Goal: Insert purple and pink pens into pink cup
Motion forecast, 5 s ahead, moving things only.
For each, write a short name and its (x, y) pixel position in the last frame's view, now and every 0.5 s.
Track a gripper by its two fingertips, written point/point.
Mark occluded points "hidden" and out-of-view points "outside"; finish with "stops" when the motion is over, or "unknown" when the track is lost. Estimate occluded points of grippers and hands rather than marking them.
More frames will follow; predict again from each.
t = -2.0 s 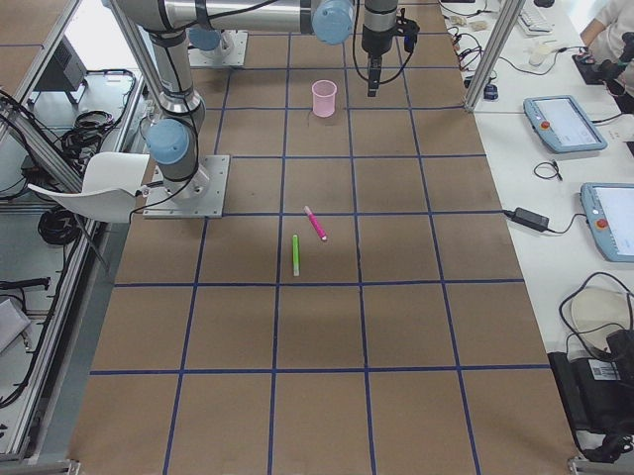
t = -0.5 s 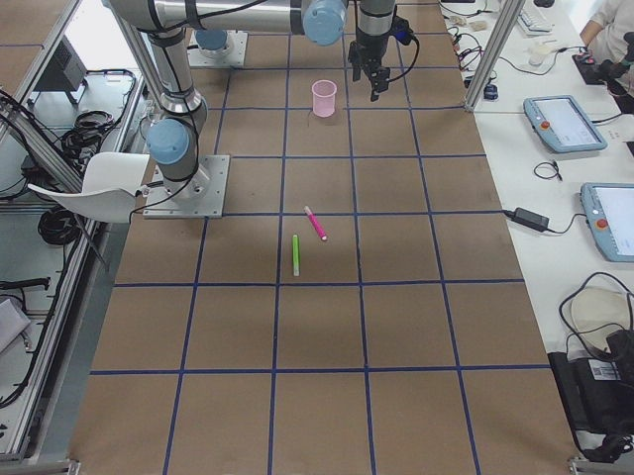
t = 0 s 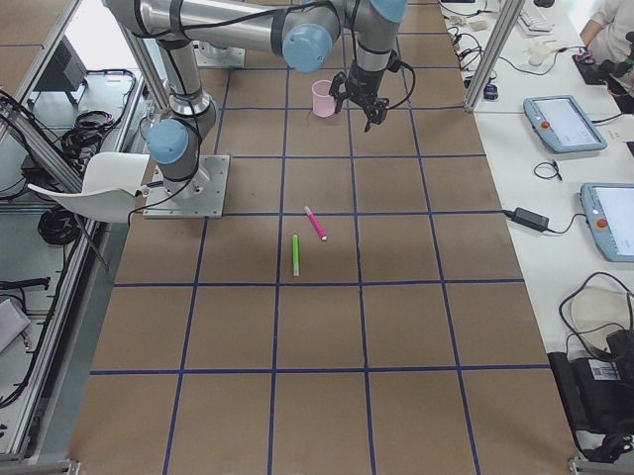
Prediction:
pink pen: (315, 224) (315, 224) (315, 224) (315, 224) (315, 224) (315, 224) hidden hidden hidden hidden (351, 136)
robot's left gripper: outside outside outside outside/(347, 1) (334, 5)/(346, 12) (335, 12)/(345, 19) (336, 16)/(343, 21) (339, 19)/(341, 20) (341, 12)/(343, 14) outside outside
robot's right gripper: (339, 111)/(366, 129) (316, 176)/(348, 188) (312, 214)/(343, 211) (311, 226)/(337, 219) (311, 234)/(334, 227) (315, 234)/(335, 226) (314, 234)/(333, 228) (322, 232)/(327, 231) (327, 234)/(331, 232) (339, 204)/(344, 203) (346, 146)/(351, 145)

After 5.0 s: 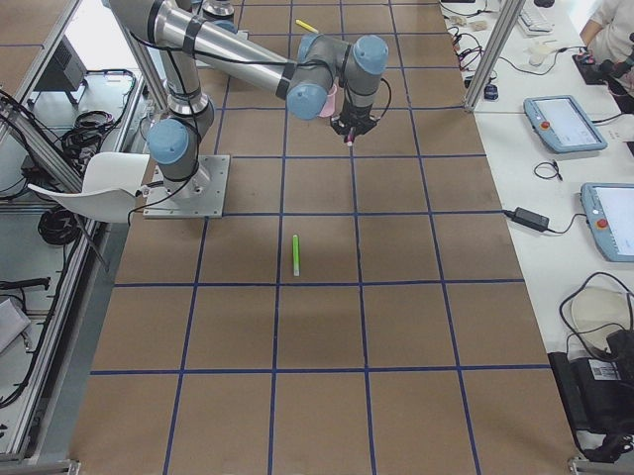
pink pen: (351, 136) (341, 107) (333, 80) (330, 81) (327, 83) hidden hidden hidden hidden hidden hidden
robot's left gripper: outside outside outside outside outside outside/(374, 0) (373, 7)/(375, 9) (368, 25)/(371, 26) (361, 42)/(364, 43) (353, 55)/(356, 56) (345, 64)/(348, 66)
robot's right gripper: (346, 141)/(351, 141) (339, 103)/(344, 104) (329, 90)/(334, 90) (323, 87)/(328, 87) (323, 88)/(328, 88) (319, 87)/(337, 86) (330, 80)/(357, 81) (336, 83)/(364, 91) (338, 77)/(354, 94) (349, 73)/(349, 93) (347, 65)/(348, 85)

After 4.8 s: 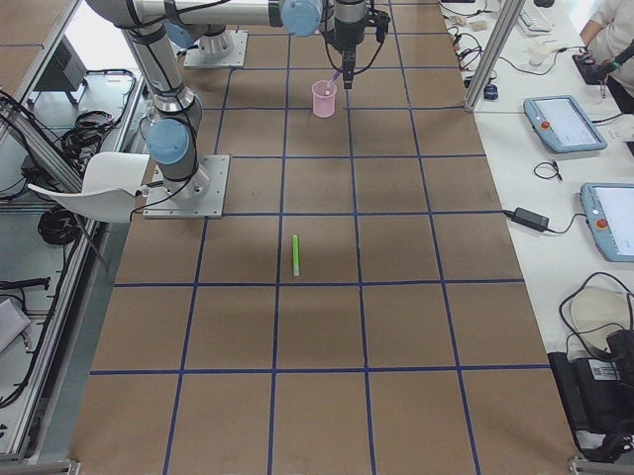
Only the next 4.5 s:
purple pen: (334, 79) (333, 80) (332, 82) (329, 87) (326, 91) stops
robot's left gripper: (348, 61)/(351, 63) (344, 65)/(347, 67) (343, 68)/(346, 70) (338, 69)/(345, 75) (337, 56)/(350, 69) (346, 40)/(356, 54) (349, 4)/(357, 16) outside outside outside

